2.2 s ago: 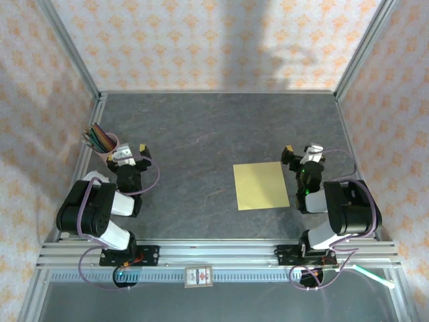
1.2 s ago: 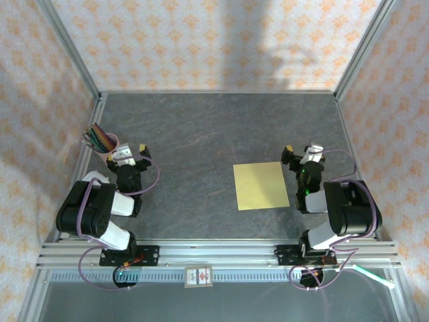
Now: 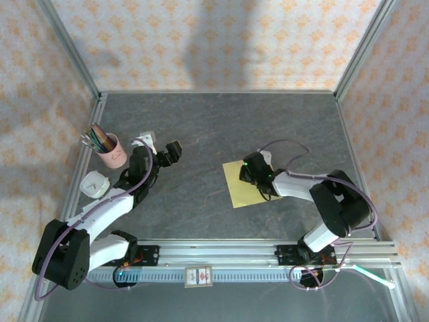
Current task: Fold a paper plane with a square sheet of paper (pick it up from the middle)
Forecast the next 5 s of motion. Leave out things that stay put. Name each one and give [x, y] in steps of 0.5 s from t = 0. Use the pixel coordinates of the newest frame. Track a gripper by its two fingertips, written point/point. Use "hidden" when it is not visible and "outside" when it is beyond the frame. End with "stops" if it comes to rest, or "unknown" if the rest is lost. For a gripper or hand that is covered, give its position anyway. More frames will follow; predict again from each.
yellow square paper sheet: [253, 181] [217, 172] [203, 169] stops
robot's left gripper: [154, 148]/[175, 142] [154, 152]/[175, 147] [176, 147]/[197, 147] [192, 168]/[214, 162] [193, 165]/[215, 158] [194, 166]/[215, 161] [191, 167]/[212, 162] [191, 166]/[212, 162] [193, 165]/[213, 162] [194, 164]/[214, 161] [195, 160]/[217, 157]
robot's right gripper: [246, 172]/[262, 175] [201, 160]/[215, 161] [236, 146]/[253, 148] [245, 153]/[262, 154] [250, 150]/[267, 153] stops

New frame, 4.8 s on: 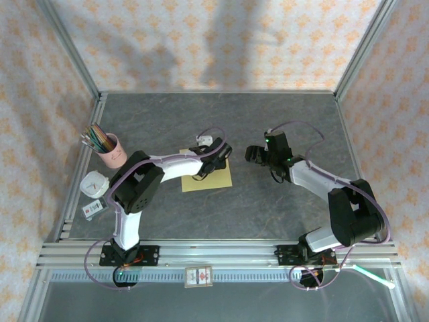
yellow square paper sheet: [205, 168] [205, 168] [205, 168] [209, 169] [214, 171] [219, 174] [216, 175] [214, 175] [212, 173] [211, 172] [210, 171]
robot's left gripper: [195, 161]/[217, 159] [194, 162]/[216, 159] [195, 164]/[215, 161] [201, 163]/[213, 162] [228, 154]/[232, 154] [218, 170]/[222, 168] [210, 171]/[214, 170] [205, 171]/[211, 170] [203, 169]/[210, 167] [200, 168]/[207, 166] [198, 168]/[205, 165]
robot's right gripper: [250, 153]/[267, 155] [250, 153]/[267, 155] [250, 153]/[267, 156] [250, 154]/[267, 156] [253, 150]/[270, 153] [243, 151]/[257, 153] [236, 158]/[249, 160] [235, 160]/[248, 162] [235, 160]/[248, 162] [225, 169]/[234, 170] [220, 181]/[225, 182]

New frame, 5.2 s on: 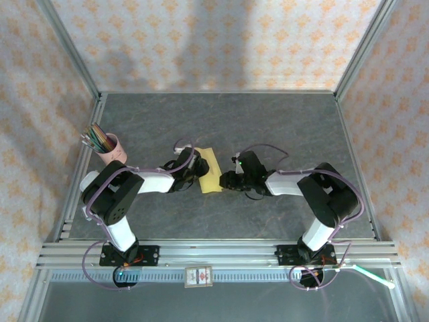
robot's right gripper: [220, 183]/[226, 184] [219, 184]/[223, 185] [218, 185]/[222, 186] [220, 178]/[225, 179] [214, 183]/[218, 184] [214, 184]/[217, 185] [214, 184]/[217, 185] [217, 180]/[221, 181] [229, 165]/[233, 166] [226, 160]/[230, 161] [213, 166]/[215, 167]

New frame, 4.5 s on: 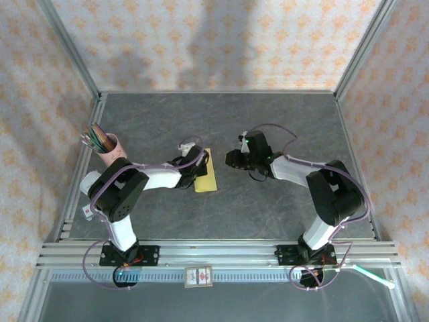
robot's left gripper: [193, 166]/[201, 165] [193, 166]/[201, 165] [193, 166]/[201, 165] [193, 166]/[201, 165] [193, 166]/[202, 164] [186, 163]/[201, 160] [202, 161]/[205, 160] [196, 168]/[199, 167] [196, 176]/[200, 175] stops
robot's right gripper: [227, 160]/[230, 161] [213, 166]/[216, 167] [209, 169]/[212, 170] stops

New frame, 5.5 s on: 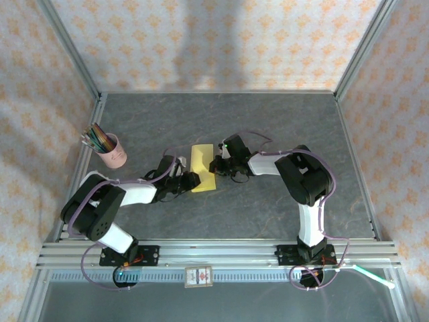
robot's left gripper: [195, 183]/[200, 181] [194, 185]/[199, 183] [195, 184]/[200, 182] [193, 185]/[199, 182] [200, 159]/[204, 158] [196, 160]/[200, 157] [197, 153]/[202, 150] [194, 150]/[200, 148] [192, 149]/[198, 147] [190, 155]/[195, 152] [194, 167]/[197, 165]

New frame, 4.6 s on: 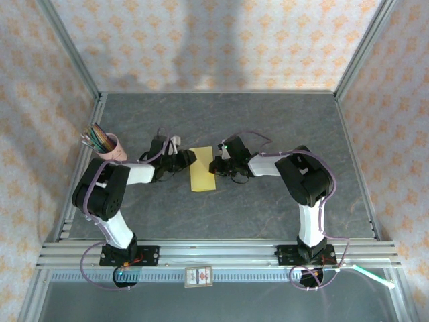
robot's left gripper: [192, 160]/[196, 157] [192, 167]/[196, 165] [193, 169]/[197, 167] [193, 175]/[197, 173] [192, 180]/[196, 178] [194, 184]/[199, 181] [195, 175]/[198, 173] [195, 173]/[196, 172] [194, 174]/[195, 173] [194, 176]/[195, 176] [194, 179]/[195, 178]

